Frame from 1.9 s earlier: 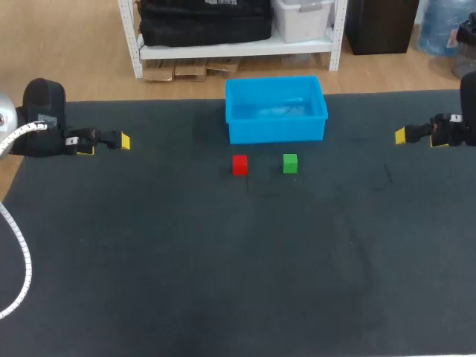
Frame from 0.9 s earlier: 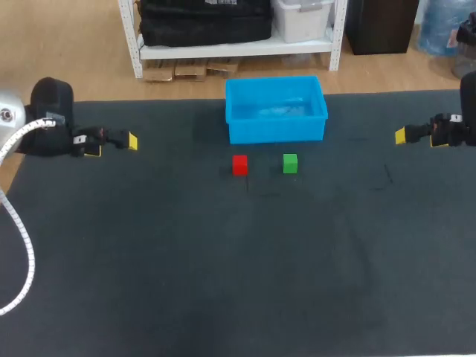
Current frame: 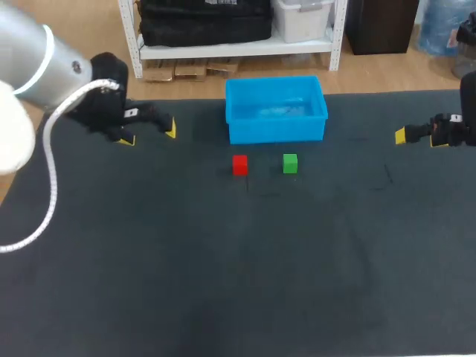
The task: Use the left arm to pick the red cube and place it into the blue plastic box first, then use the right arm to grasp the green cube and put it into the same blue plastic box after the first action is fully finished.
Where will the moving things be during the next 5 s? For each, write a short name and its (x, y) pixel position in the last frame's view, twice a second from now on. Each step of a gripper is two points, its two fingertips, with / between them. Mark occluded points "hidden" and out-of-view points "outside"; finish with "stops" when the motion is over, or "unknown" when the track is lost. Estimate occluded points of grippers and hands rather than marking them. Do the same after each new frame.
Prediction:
robot's left gripper: (132, 142)/(170, 135) (155, 135)/(196, 130) (170, 131)/(214, 126) (179, 133)/(223, 128) (190, 128)/(234, 125) (205, 130)/(247, 128) (208, 137)/(249, 134) (211, 151)/(252, 148) (214, 156)/(254, 154) (215, 161)/(254, 159) (216, 171)/(255, 170)

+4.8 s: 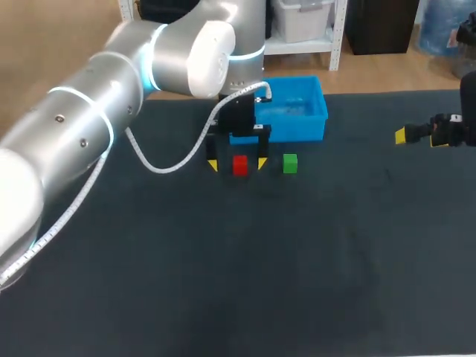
red cube: (239, 165) (239, 165) (239, 165) (239, 165) (236, 162) (233, 147) (233, 131) (235, 117) (237, 103) (241, 92) (245, 81)
robot's left gripper: (216, 168)/(255, 166) (215, 172)/(253, 170) (214, 174)/(252, 171) (226, 174)/(243, 173) (227, 171)/(241, 170) (225, 154)/(239, 154) (223, 141)/(237, 140) (225, 126)/(239, 126) (229, 113)/(243, 113) (232, 98)/(246, 98) (237, 88)/(250, 89)

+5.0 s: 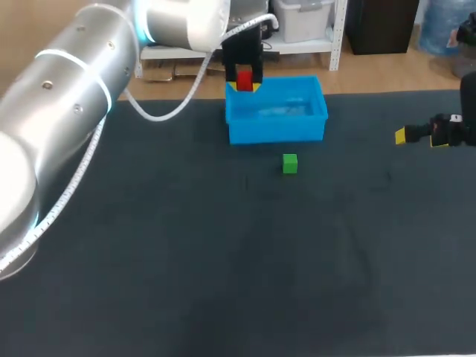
red cube: (245, 81) (248, 76) (251, 72) (252, 73) (253, 75) (251, 98) (249, 112) stops
robot's left gripper: (237, 88)/(250, 89) (243, 81)/(257, 82) (244, 78)/(258, 79) (244, 77)/(257, 78) (247, 79)/(260, 80) (245, 83)/(260, 84) (234, 80)/(270, 82) (229, 78)/(266, 80) (222, 81)/(260, 83) (215, 80)/(252, 83) (209, 75)/(245, 78)

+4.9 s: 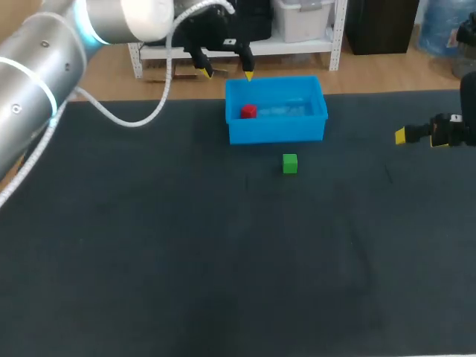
robot's left gripper: (211, 75)/(247, 78) (198, 80)/(232, 84) (183, 92)/(215, 97) (177, 103)/(204, 107) (176, 111)/(200, 116) (171, 116)/(195, 121) stops
robot's right gripper: (398, 141)/(431, 143) (398, 141)/(431, 143) (398, 141)/(431, 143) (398, 141)/(431, 143) (398, 141)/(431, 143) (398, 141)/(431, 143) (398, 141)/(431, 143) (383, 141)/(417, 143) (353, 138)/(390, 139) (329, 133)/(368, 133) (320, 128)/(359, 127)

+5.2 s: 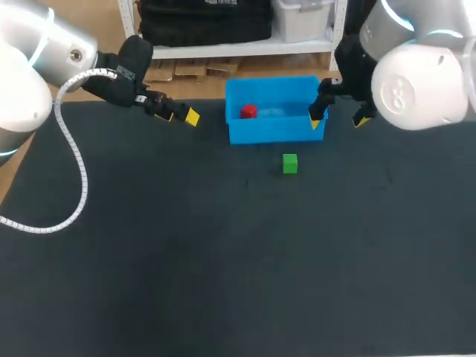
robot's right gripper: (315, 127)/(354, 125) (301, 126)/(341, 123) (291, 130)/(332, 126) (280, 135)/(321, 130) (273, 134)/(314, 129) (271, 139)/(311, 135) (270, 151)/(310, 147) (269, 157)/(308, 154) (270, 166)/(308, 162) (271, 171)/(308, 168) (280, 169)/(299, 168)

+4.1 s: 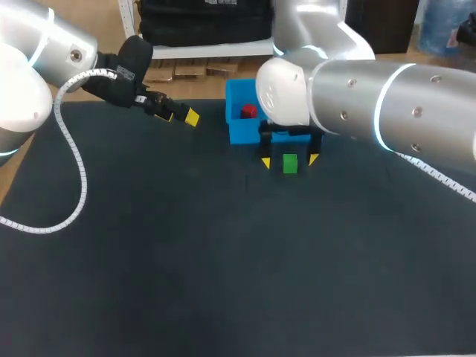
green cube: (290, 164) (291, 160) (292, 156) (293, 152) (299, 140) (305, 123) (309, 105) (314, 87) (315, 74) (306, 67) (302, 66)
robot's right gripper: (270, 167)/(308, 164) (271, 171)/(308, 168) (282, 169)/(296, 168) (285, 158)/(298, 157) (291, 146)/(305, 144) (296, 129)/(310, 127) (297, 115)/(311, 113) (305, 94)/(318, 92) (305, 80)/(318, 78) (296, 72)/(308, 70) (292, 70)/(303, 69)

